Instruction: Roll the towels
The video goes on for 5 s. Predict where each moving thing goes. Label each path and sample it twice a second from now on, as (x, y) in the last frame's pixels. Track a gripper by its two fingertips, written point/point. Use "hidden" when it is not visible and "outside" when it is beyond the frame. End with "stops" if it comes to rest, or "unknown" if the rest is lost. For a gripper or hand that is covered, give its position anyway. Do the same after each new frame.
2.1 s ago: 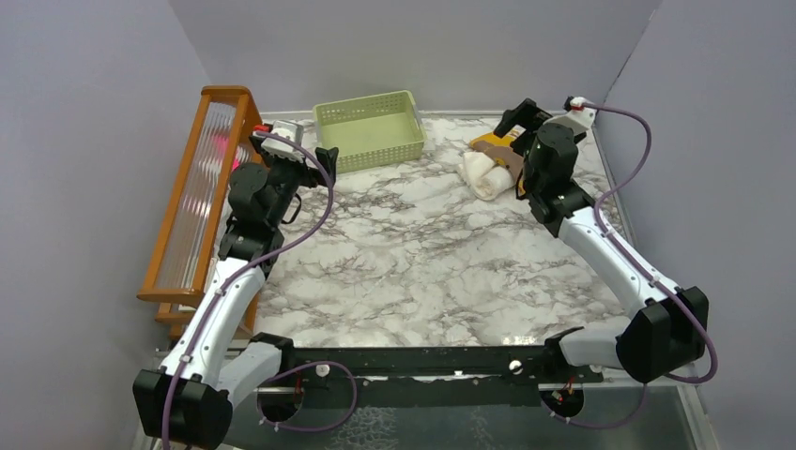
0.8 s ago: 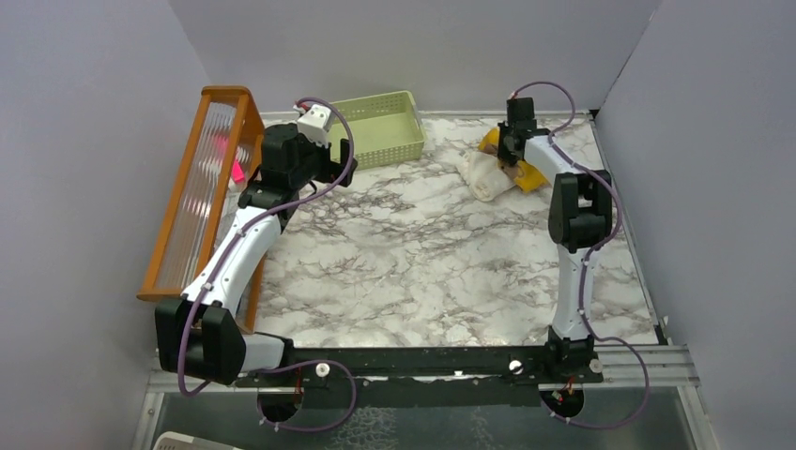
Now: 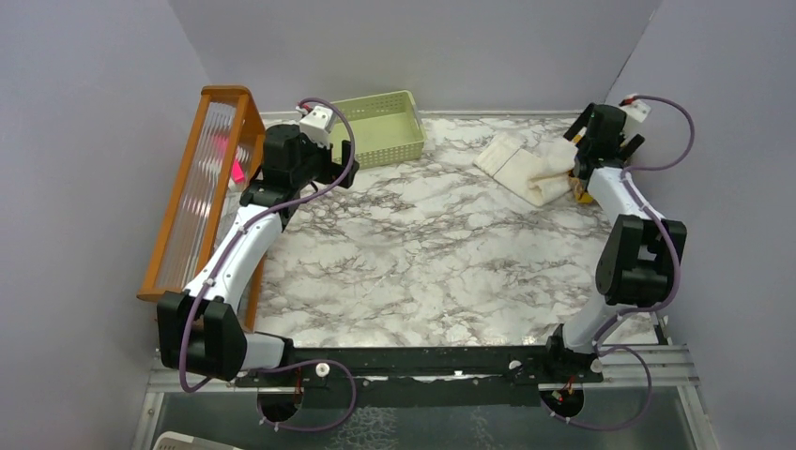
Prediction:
white towel: (527, 170) (526, 172) (521, 181) (488, 209) (458, 244) (451, 249) (450, 247) (448, 245) (444, 243) (425, 238) (397, 230)
robot's left gripper: (324, 153)/(359, 165) (327, 156)/(360, 167) (327, 158)/(360, 169) (314, 147)/(351, 158) (388, 209)/(415, 220) (428, 232)/(449, 243) (438, 247)/(449, 252) (440, 253)/(441, 253) (433, 245)/(433, 245) (373, 189)/(374, 189) (319, 193)/(319, 193)
robot's right gripper: (578, 130)/(609, 151) (520, 145)/(553, 151) (527, 159)/(528, 159) (453, 162)/(464, 159) (446, 194)/(479, 191) (456, 233)/(481, 231) (459, 245)/(474, 243) (458, 248)/(469, 247) (456, 252)/(457, 251) (488, 206)/(492, 206) (467, 213)/(496, 215)

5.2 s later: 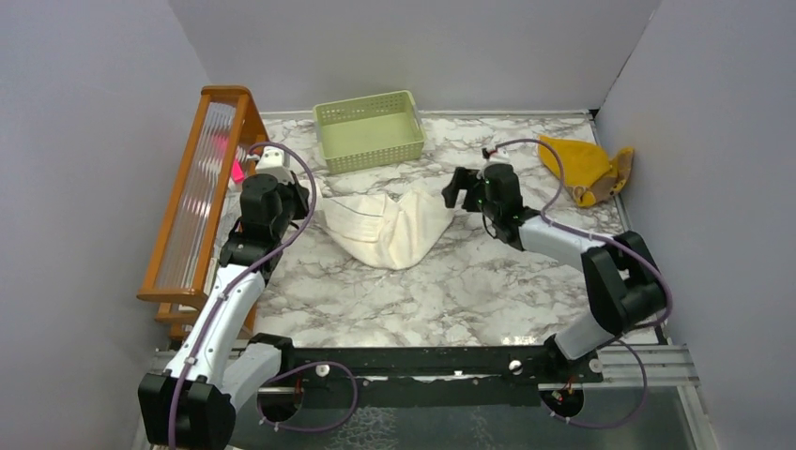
white towel: (388, 227) (380, 224) (378, 213) (368, 223) (355, 240) stops
robot's left gripper: (306, 190)/(307, 190) (302, 194)/(302, 194) (301, 186)/(302, 186) (278, 156)/(278, 156) (285, 179)/(286, 179) (290, 181)/(291, 181) (296, 182)/(296, 182) stops
robot's right gripper: (444, 191)/(473, 192) (419, 206)/(437, 203) (425, 188)/(426, 188) (495, 195)/(527, 197) (451, 194)/(482, 194) (427, 257)/(453, 242) (409, 314)/(422, 291) (414, 323)/(422, 304) (411, 314)/(418, 295) (408, 299)/(410, 296) (420, 286)/(421, 285)

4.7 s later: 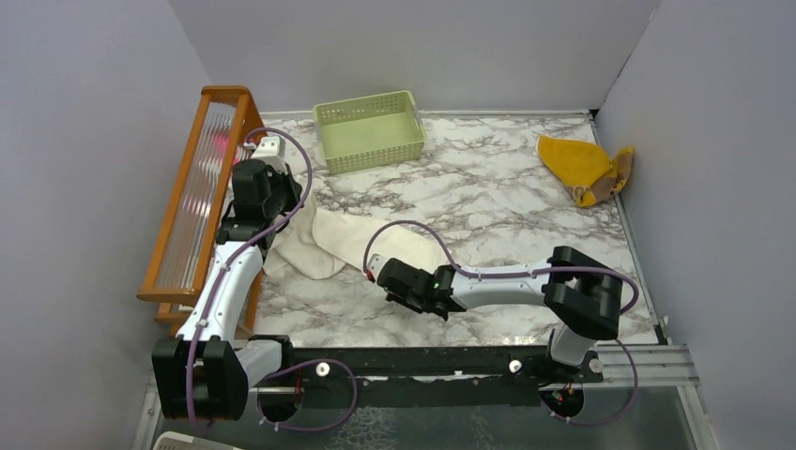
white towel: (352, 245) (352, 243) (352, 242) (353, 239) (352, 240) (352, 240) (352, 240) (352, 240) (352, 240) (352, 234) (354, 223)
robot's left gripper: (299, 186)/(300, 186) (299, 187)/(300, 187) (296, 171)/(297, 170) (299, 166)/(300, 166) (301, 173)/(301, 173) (302, 176)/(303, 176) (303, 176)/(303, 177) (303, 177)/(304, 177) (302, 177)/(303, 177) (303, 177)/(303, 177) (301, 163)/(301, 163)
robot's right gripper: (413, 293)/(413, 292) (420, 277)/(421, 276) (462, 209)/(464, 208) (413, 266)/(427, 248) (425, 303)/(436, 284) (427, 300)/(432, 291) (424, 292)/(428, 285) (419, 293)/(429, 277) (422, 287)/(424, 283) (424, 266)/(426, 263) (440, 200)/(442, 199)

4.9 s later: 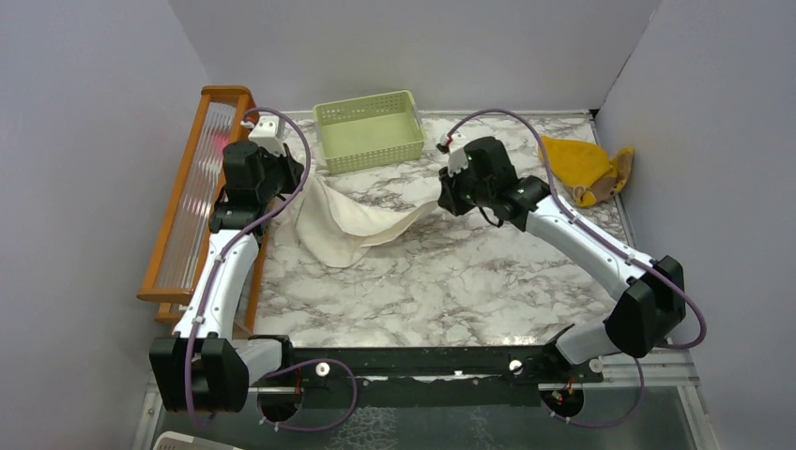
white towel: (352, 223) (368, 227) (380, 234) (390, 244) (401, 254) (401, 241) (399, 229) stops
robot's left gripper: (301, 166)/(302, 166) (300, 160)/(301, 160) (298, 146)/(299, 146) (301, 155)/(302, 156) (319, 177)/(320, 178) (305, 177)/(308, 176) (303, 168)/(328, 160) (345, 200)/(365, 191) stops
robot's right gripper: (440, 202)/(442, 200) (437, 199)/(440, 198) (464, 163)/(465, 162) (533, 126)/(535, 126) (499, 154)/(501, 154) (504, 150)/(513, 153) (485, 159)/(505, 164) (482, 207)/(498, 217) (489, 223)/(506, 235) (491, 230)/(498, 235) (497, 201)/(501, 203)

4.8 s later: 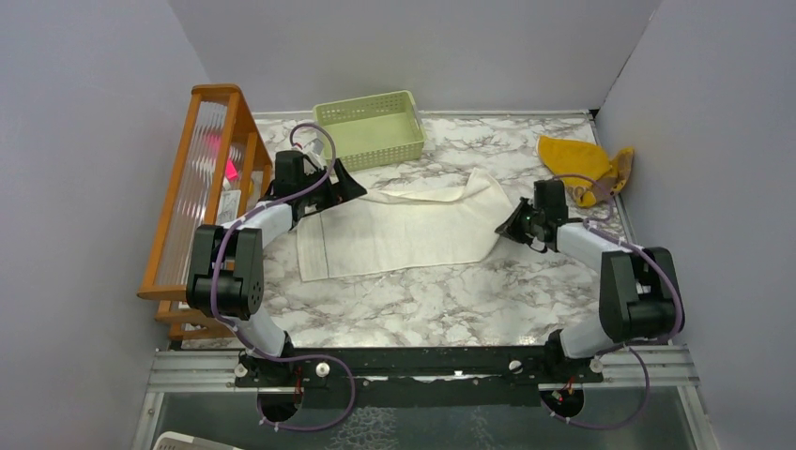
white towel: (402, 226) (403, 225) (404, 224) (402, 222) (404, 222) (406, 221) (414, 216) (414, 216) (419, 215) (424, 219) (429, 222)
robot's left gripper: (345, 199)/(366, 191) (346, 199)/(366, 192) (347, 199)/(367, 192) (347, 200)/(367, 193) (347, 198)/(367, 192) (343, 220)/(366, 210) (331, 210)/(356, 201) (329, 189)/(354, 180) (323, 203)/(347, 193) (336, 197)/(359, 187) (337, 215)/(359, 205)
robot's right gripper: (498, 229)/(499, 230) (466, 210)/(492, 218) (479, 222)/(498, 229) (476, 205)/(490, 210) (473, 202)/(477, 203) (501, 218)/(502, 219) (523, 223)/(547, 237) (457, 167)/(476, 173) (475, 164)/(492, 172) (491, 162)/(508, 171) (472, 204)/(492, 210)

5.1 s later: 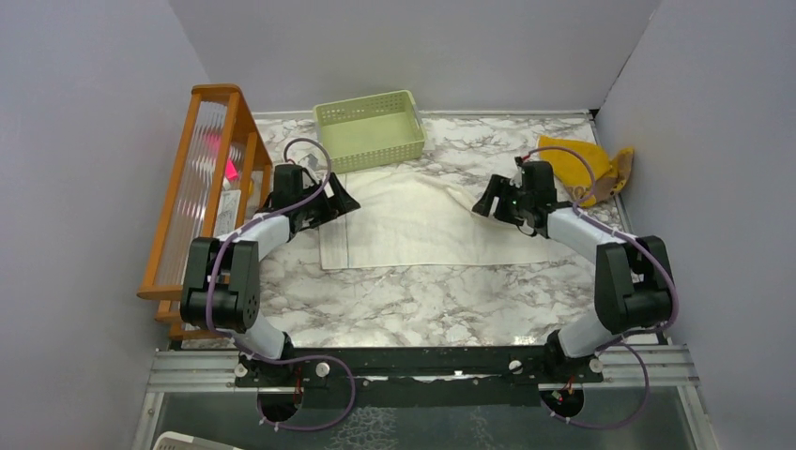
robot's left gripper: (337, 215)/(359, 205) (343, 231)/(362, 217) (341, 237)/(360, 220) (327, 250)/(348, 229) (301, 179)/(316, 172) (306, 194)/(321, 189) (317, 185)/(321, 184) (313, 181)/(314, 181) (308, 184)/(309, 184) (309, 185)/(309, 185) (308, 177)/(308, 176)
robot's right gripper: (475, 208)/(496, 214) (488, 214)/(512, 223) (484, 237)/(507, 250) (487, 247)/(511, 261) (482, 151)/(504, 160) (474, 146)/(494, 154) (481, 158)/(503, 167) (500, 175)/(523, 184) (505, 180)/(527, 185) (503, 184)/(518, 184) (518, 181)/(519, 182)

